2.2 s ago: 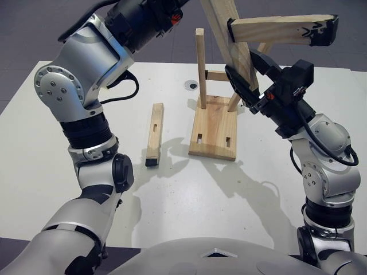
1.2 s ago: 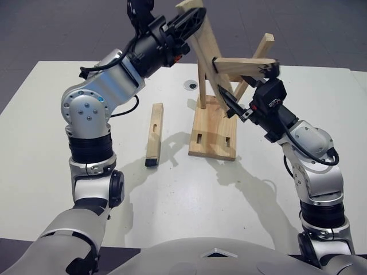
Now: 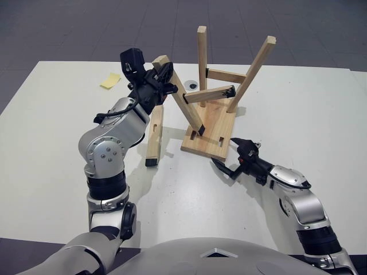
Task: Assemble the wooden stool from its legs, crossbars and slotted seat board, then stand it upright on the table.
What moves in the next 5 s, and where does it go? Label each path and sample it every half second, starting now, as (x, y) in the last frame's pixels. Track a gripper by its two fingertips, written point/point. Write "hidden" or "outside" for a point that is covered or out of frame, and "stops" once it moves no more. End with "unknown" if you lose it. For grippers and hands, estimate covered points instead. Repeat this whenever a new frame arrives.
wooden stool seat with two legs attached: (219, 105) (219, 103) (219, 103) (221, 104) (223, 105) (223, 106) (222, 106) (224, 105) (225, 103) (226, 100) (227, 100)
slotted wooden leg: (181, 96) (173, 94) (173, 98) (178, 102) (186, 105) (186, 105) (184, 104) (184, 104) (185, 102) stops
wooden crossbar with black ends: (209, 95) (203, 91) (202, 95) (206, 105) (213, 116) (212, 116) (209, 113) (211, 123) (213, 118) (216, 113) (217, 112)
left gripper: (159, 65)/(172, 62) (149, 60)/(162, 57) (150, 66)/(163, 63) (159, 73)/(173, 71) (174, 80)/(188, 79) (173, 82)/(188, 81) (167, 84)/(184, 82) (171, 103)/(194, 104) (158, 74)/(183, 70) (145, 45)/(171, 37) (132, 52)/(159, 42)
right gripper: (212, 159)/(231, 139) (214, 155)/(234, 138) (213, 154)/(234, 138) (212, 149)/(235, 132) (204, 143)/(226, 124) (189, 143)/(210, 123) (181, 136)/(202, 118) (180, 137)/(201, 118) (178, 132)/(199, 110) (177, 126)/(197, 102) (177, 125)/(197, 101)

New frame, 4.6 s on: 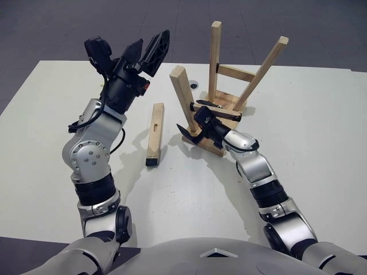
wooden crossbar with black ends: (216, 112) (217, 112) (212, 116) (206, 121) (203, 126) (204, 127) (208, 121) (220, 98) (228, 77) (229, 74) (229, 81)
left gripper: (142, 39)/(169, 30) (129, 55)/(156, 45) (129, 60)/(156, 50) (132, 62)/(160, 53) (134, 63)/(162, 55) (134, 64)/(162, 56) (130, 22)/(168, 35) (170, 51)/(192, 75) (203, 79)/(213, 103) (207, 72)/(217, 97) (210, 79)/(213, 92)
right gripper: (177, 124)/(196, 101) (178, 125)/(198, 101) (179, 123)/(200, 100) (182, 121)/(202, 99) (189, 121)/(206, 106) (197, 124)/(204, 118) (204, 123)/(210, 119) (214, 104)/(222, 102) (219, 87)/(228, 85) (218, 83)/(228, 82) (216, 85)/(227, 84)

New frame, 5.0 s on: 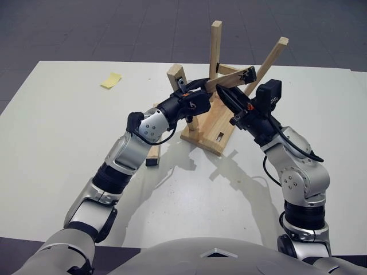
wooden crossbar with black ends: (229, 81) (231, 79) (229, 82) (227, 86) (227, 87) (230, 84) (236, 81) (225, 97) (215, 114) (213, 113) (212, 115)
left gripper: (210, 79)/(213, 92) (210, 69)/(212, 85) (210, 69)/(210, 85) (209, 70)/(208, 85) (209, 70)/(208, 85) (213, 65)/(213, 82) (216, 55)/(220, 78) (191, 60)/(203, 88) (166, 65)/(186, 99) (168, 67)/(186, 100) (170, 67)/(187, 101)
right gripper: (216, 85)/(227, 84) (217, 97)/(224, 92) (220, 97)/(232, 86) (223, 98)/(239, 81) (228, 95)/(241, 82) (235, 91)/(245, 85) (241, 90)/(252, 85) (231, 105)/(240, 100) (221, 120)/(229, 115) (218, 120)/(227, 115) (218, 121)/(226, 116)

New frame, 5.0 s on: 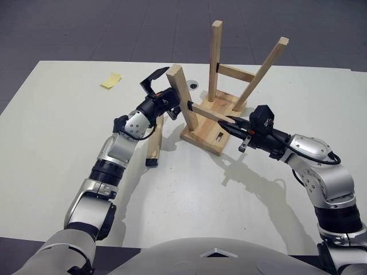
wooden stool seat with two legs attached: (226, 99) (227, 100) (228, 99) (229, 98) (235, 96) (241, 94) stops
slotted wooden leg: (183, 99) (186, 100) (185, 100) (185, 98) (192, 93) (198, 89) (202, 90) (204, 93) stops
wooden crossbar with black ends: (212, 115) (214, 117) (213, 113) (213, 109) (219, 104) (225, 99) (228, 101) (232, 105) stops
left gripper: (170, 67)/(187, 101) (174, 68)/(189, 103) (173, 68)/(189, 103) (173, 69)/(190, 103) (182, 73)/(197, 106) (191, 78)/(204, 109) (195, 81)/(208, 112) (198, 84)/(211, 115) (175, 87)/(192, 118) (149, 113)/(171, 132) (145, 127)/(164, 140)
right gripper: (218, 121)/(226, 116) (219, 125)/(227, 119) (217, 119)/(224, 113) (216, 112)/(222, 105) (219, 105)/(224, 99) (223, 99)/(227, 93) (223, 107)/(233, 94) (222, 119)/(239, 96) (247, 114)/(271, 83) (261, 97)/(290, 68) (260, 82)/(293, 53)

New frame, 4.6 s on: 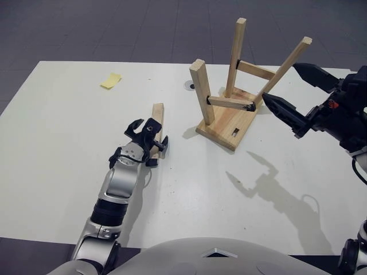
slotted wooden leg: (155, 135) (156, 135) (150, 126) (148, 88) (169, 26) (176, 15) (181, 17) (182, 18) (200, 27) (244, 49) (289, 70)
left gripper: (143, 119)/(167, 136) (145, 129)/(163, 141) (139, 129)/(154, 136) (136, 91)/(154, 99) (156, 22)/(179, 39) (161, 13)/(185, 31) (164, 19)/(186, 38) (164, 22)/(187, 41) (146, 34)/(171, 48) (103, 61)/(132, 65) (59, 87)/(94, 82)
right gripper: (263, 93)/(293, 65) (260, 79)/(293, 50) (263, 59)/(299, 33) (249, 31)/(281, 16) (194, 5)/(219, 3) (188, 0)/(211, 0) (194, 0)/(216, 0) (196, 0)/(217, 0) (214, 6)/(234, 6) (262, 20)/(279, 23) (310, 34)/(324, 39)

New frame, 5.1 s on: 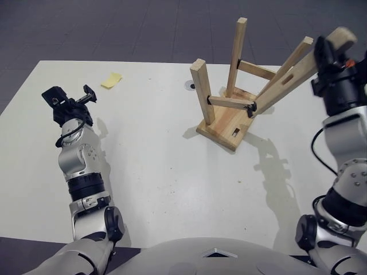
wooden stool seat with two legs attached: (242, 96) (241, 96) (245, 97) (250, 98) (249, 99) (248, 99) (247, 99) (246, 99) (245, 99) stops
slotted wooden leg: (203, 93) (202, 93) (211, 97) (224, 105) (228, 108) (230, 109) (229, 109) (228, 109) stops
wooden crossbar with black ends: (232, 104) (231, 104) (241, 106) (258, 109) (261, 110) (263, 111) (262, 111) (261, 110) stops
slotted wooden leg: (298, 74) (281, 109) (290, 109) (297, 107) (295, 111) (291, 113) (290, 112) (288, 111) (286, 111) stops
left gripper: (50, 93)/(86, 86) (67, 80)/(101, 74) (72, 79)/(106, 74) (90, 79)/(125, 74) (98, 73)/(134, 69) (134, 50)/(176, 53) (219, 20)/(272, 43) (258, 23)/(296, 66) (266, 44)/(290, 86) (269, 46)/(286, 91) (268, 52)/(278, 97)
right gripper: (320, 37)/(333, 42) (306, 80)/(316, 84) (317, 81)/(326, 85) (321, 77)/(332, 82) (314, 84)/(327, 90) (304, 88)/(318, 93) (303, 87)/(317, 92) (301, 86)/(315, 91) (299, 86)/(312, 91) (297, 87)/(311, 93) (296, 89)/(309, 94)

